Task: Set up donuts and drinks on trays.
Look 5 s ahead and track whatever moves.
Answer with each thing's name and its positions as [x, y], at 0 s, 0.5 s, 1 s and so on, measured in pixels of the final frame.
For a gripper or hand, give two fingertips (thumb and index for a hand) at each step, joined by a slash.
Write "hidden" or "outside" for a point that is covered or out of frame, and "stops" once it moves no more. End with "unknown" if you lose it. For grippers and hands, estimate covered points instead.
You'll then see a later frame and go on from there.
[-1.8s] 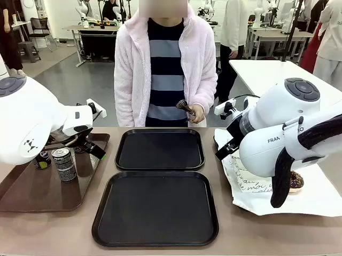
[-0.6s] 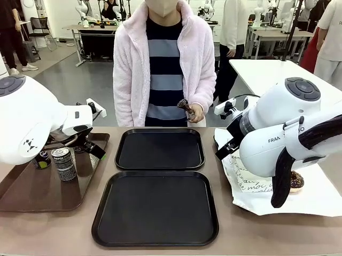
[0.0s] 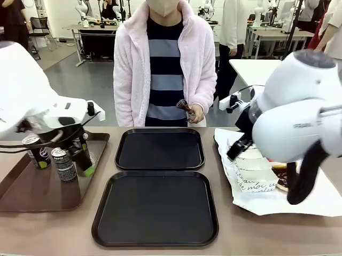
yellow frosted donut: hidden [270, 146] [270, 146] [270, 146] [270, 146] [270, 146] [270, 146] [270, 146] [269, 144] [274, 127] [263, 110]
white paper box with lettering: [243, 147] [243, 147] [243, 147] [243, 147] [243, 147] [243, 147] [243, 147] [243, 147] [243, 147] [243, 147] [236, 137]
metal tongs: [186, 110] [186, 110] [186, 111] [187, 111] [187, 111] [189, 112] [230, 112] [278, 117] [293, 120] [284, 115] [267, 109]
hand on the left: outside outside outside outside outside outside outside outside [133, 125]/[127, 129] [171, 116]/[173, 121] [198, 118]/[200, 124]
hand on the right: [190, 109]/[190, 121] [190, 110]/[190, 122] [190, 111]/[190, 122] [190, 111]/[190, 123] [190, 111]/[191, 123] [194, 112]/[195, 123] [235, 109]/[239, 117] [279, 111]/[286, 118] [293, 114]/[301, 122] [284, 110]/[293, 116] [267, 107]/[272, 114]
robot's left gripper: [90, 173]/[75, 158] [65, 184]/[52, 166] [72, 159]/[62, 149] [18, 112]/[33, 121] outside outside outside outside outside outside [8, 129]/outside
robot's right gripper: [249, 145]/[231, 159] [285, 141]/[266, 160] [292, 141]/[277, 143] [336, 127]/[337, 103] outside outside stops

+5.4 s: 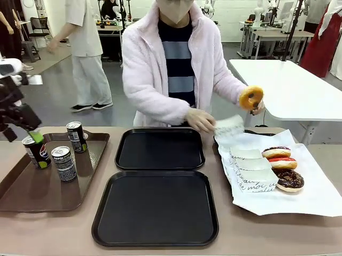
yellow frosted donut: [251, 98] [204, 103] [158, 108] [164, 124] [179, 144] [184, 150] stops
chocolate sprinkle donut: [276, 153] [276, 153] [276, 153] [276, 153] [276, 153] [276, 153] [276, 153] [276, 153] [276, 153] [276, 153] [271, 140]
white paper box with lettering: [229, 127] [192, 124] [156, 122] [164, 132] [179, 151] [184, 156] stops
black Pepsi can: [64, 164] [64, 164] [64, 164] [64, 164] [64, 164] [64, 164] [64, 164] [61, 158] [57, 152] [50, 140] [68, 134]
metal tongs: [253, 105] [220, 105] [188, 105] [196, 104] [213, 99] [208, 100] [195, 103] [210, 107] [233, 112] [277, 121] [286, 121]
hand on the left: [216, 123]/[215, 130] [180, 117]/[180, 124] [144, 110]/[146, 118] [152, 121]/[153, 129] [164, 136]/[164, 143] [155, 129]/[152, 133] [126, 111]/[124, 115] [124, 107]/[122, 111] [128, 107]/[126, 110] [132, 105]/[130, 108] [159, 114]/[159, 117]
hand on the right: [253, 106]/[253, 114] [224, 104]/[223, 111] [195, 102]/[192, 109] [199, 104]/[198, 111] [211, 103]/[210, 113] [206, 104]/[204, 113] [195, 107]/[193, 116] [213, 107]/[214, 116] [238, 107]/[244, 114] [279, 114]/[287, 123] [285, 114]/[292, 124]
robot's left gripper: [37, 141]/[14, 141] [59, 146]/[34, 141] [60, 145]/[34, 141] [65, 146]/[38, 141] [71, 149]/[42, 150] [77, 155]/[50, 158] [70, 164]/[62, 165] [68, 162]/[67, 162] [70, 151]/[52, 152] [60, 132]/[41, 130] [62, 134]/[44, 133]

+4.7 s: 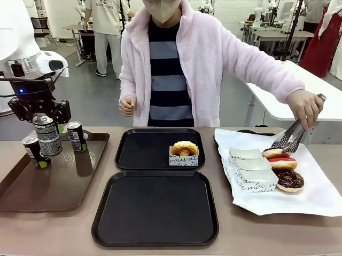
chocolate sprinkle donut: [276, 153] [268, 132] [261, 110] [254, 95] [214, 85] [159, 108] [157, 114] [177, 162] [186, 211] stops
white paper box with lettering: [246, 157] [246, 157] [246, 157] [242, 151] [170, 119] [157, 121] [158, 123] [181, 174] [187, 218] stops
black Pepsi can: [48, 135] [82, 133] [117, 131] [116, 148] [79, 164] [82, 165] [102, 156] [98, 163] [46, 178] [57, 173] [91, 151]
metal tongs: [297, 126] [278, 117] [259, 109] [250, 103] [226, 96] [189, 105] [186, 98] [205, 98] [213, 97] [199, 102] [194, 106]
hand on the left: [134, 104]/[131, 108] [177, 120]/[178, 124] [220, 137]/[225, 140] [230, 140]/[231, 151] [159, 111]/[160, 118] [145, 108]/[146, 115] [144, 111]/[146, 118] [164, 158]/[166, 172] [172, 201]/[167, 220] [127, 117]/[123, 121] outside
hand on the right: [298, 117]/[306, 128] [276, 111]/[283, 121] [254, 105]/[260, 113] [246, 106]/[251, 113] [230, 99]/[231, 108] [197, 100]/[194, 107] [197, 100]/[196, 107] [210, 100]/[211, 110] [211, 99]/[213, 109] [202, 107]/[201, 118] [196, 108]/[197, 119]
robot's left gripper: [60, 133]/[42, 132] [75, 135]/[57, 133] [127, 128]/[112, 127] [125, 147]/[111, 146] [93, 162]/[78, 159] [96, 162]/[81, 159] [113, 154]/[99, 153] [109, 160]/[96, 158] [62, 176]/[51, 169] [71, 172]/[59, 165] [113, 139]/[100, 134]

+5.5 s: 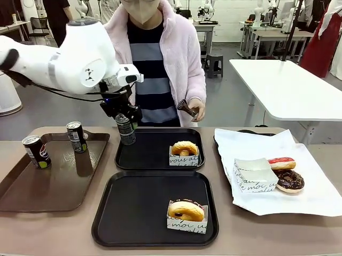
red frosted donut: [281, 164] [281, 164] [281, 164] [278, 158] [275, 151] [263, 130] [253, 114] [234, 104] [194, 98] [164, 111] [168, 123]
white paper box with lettering: [252, 169] [252, 169] [252, 169] [251, 169] [250, 169] [250, 169] [247, 166] [221, 150] [164, 119] [161, 120] [169, 129]
black Pepsi can: [126, 129] [128, 136] [131, 144] stops
metal tongs: [189, 109] [237, 119] [285, 128] [293, 131] [291, 132] [265, 123] [246, 115] [233, 108] [206, 102] [191, 106] [211, 96]
hand on the left: outside outside outside outside [143, 105]/[143, 109] [190, 124]/[193, 128] [228, 142]/[231, 149] [211, 137]/[212, 148] [152, 109]/[155, 119] [150, 110]/[152, 118] [157, 120]/[161, 128]
hand on the right: [191, 108]/[193, 120] [237, 113]/[245, 123] [283, 117]/[296, 126] [292, 120]/[306, 127] [291, 121]/[304, 127] [261, 117]/[269, 124] [240, 112]/[246, 119] [231, 106]/[235, 115] [214, 100]/[215, 110] [199, 102]/[197, 108] [209, 101]/[207, 110]
robot's left gripper: [136, 128]/[124, 125] [141, 138]/[129, 136] [142, 143]/[126, 140] [142, 139]/[121, 135] [133, 145]/[110, 139] [132, 146]/[108, 140] [103, 127]/[78, 124] [38, 111]/[8, 112] [37, 116]/[8, 118] [37, 116]/[7, 118] [30, 135]/[3, 136]

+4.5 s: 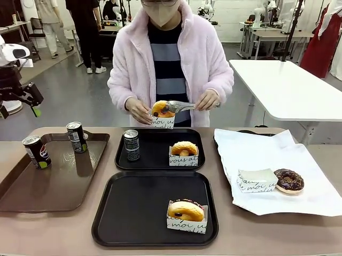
red frosted donut: [164, 111] [168, 123] [176, 129] [182, 134] stops
chocolate sprinkle donut: [289, 181] [289, 181] [289, 181] [289, 181] [289, 181] [289, 181] [289, 181] [286, 175] [266, 139] [252, 115] [249, 109]
white paper box with lettering: [161, 120] [169, 129] [176, 134] [182, 139] stops
black Pepsi can: [37, 152] [37, 152] [37, 152] [37, 152] [37, 152] [37, 152] [36, 152] [32, 151] [16, 142] [7, 137] [10, 138]
metal tongs: [191, 106] [211, 96] [208, 97] [202, 98] [194, 98] [220, 113] [252, 133] [273, 148] [255, 126] [243, 111] [239, 107]
hand on the left: [150, 110]/[152, 118] [157, 120]/[161, 128] [145, 113]/[145, 119] [129, 105]/[126, 108] [126, 105]/[123, 108] [132, 104]/[130, 108] [135, 103]/[134, 106] [141, 100]/[141, 104] [170, 104]/[174, 105] [201, 121]/[207, 124] [236, 160]/[241, 169]
hand on the right: [199, 102]/[197, 108] [209, 101]/[207, 110] [205, 102]/[203, 111] [197, 102]/[194, 112] [191, 103]/[189, 113] [211, 110]/[216, 120] [238, 125]/[248, 133] [259, 139]/[268, 144] [242, 121]/[250, 125] [229, 109]/[238, 112] [226, 106]/[233, 110]
robot's left gripper: [37, 116]/[7, 118] [30, 135]/[3, 136] [38, 138]/[13, 140] [45, 140]/[20, 141] [47, 145]/[23, 147] [45, 147]/[27, 148] [41, 149]/[34, 150] [42, 148]/[27, 149] [22, 134]/[3, 134] [15, 134]/outside [18, 134]/outside

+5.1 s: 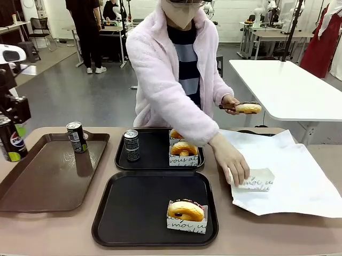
chocolate sprinkle donut: [248, 108] [207, 97] [178, 95] [169, 106] [176, 136] [181, 156] [183, 168] [184, 180] stops
white paper box with lettering: [254, 180] [197, 140] [164, 116] [165, 118] [176, 146] [181, 166] [183, 176] [184, 185] stops
black Pepsi can: [11, 139] [61, 150] [99, 160] [117, 169] [123, 174] [119, 177] [111, 180] [104, 183] [120, 179] [123, 182] [122, 182]
metal tongs: [238, 107] [214, 100] [198, 97] [192, 101] [205, 96] [208, 94] [202, 95] [197, 97] [188, 98] [184, 99] [192, 98]
hand on the left: [243, 167]/[247, 178] [186, 130]/[188, 139] [152, 109]/[154, 117] [153, 111]/[156, 120] [163, 133]/[163, 147] [160, 135]/[159, 148] [147, 120]/[145, 129] [134, 106]/[131, 110] [132, 105]/[130, 109] [129, 106]/[127, 109] [136, 108]/[134, 111]
hand on the right: [225, 105]/[232, 109] [214, 100]/[216, 107] [205, 97]/[204, 105] [201, 97]/[199, 104] [211, 97]/[210, 106] [213, 99]/[212, 109] [206, 101]/[205, 111] [200, 103]/[198, 114] [191, 103]/[190, 113] [188, 104]/[188, 115] [196, 105]/[195, 115]
robot's left gripper: [23, 135]/[4, 133] [74, 144]/[60, 137] [114, 161]/[103, 153] [129, 170]/[118, 163] [134, 177]/[124, 170] [113, 181]/[106, 173] [81, 185]/[77, 173] [113, 185]/[106, 174] [129, 181]/[120, 171] [132, 185]/[120, 170] [133, 185]/[119, 168]

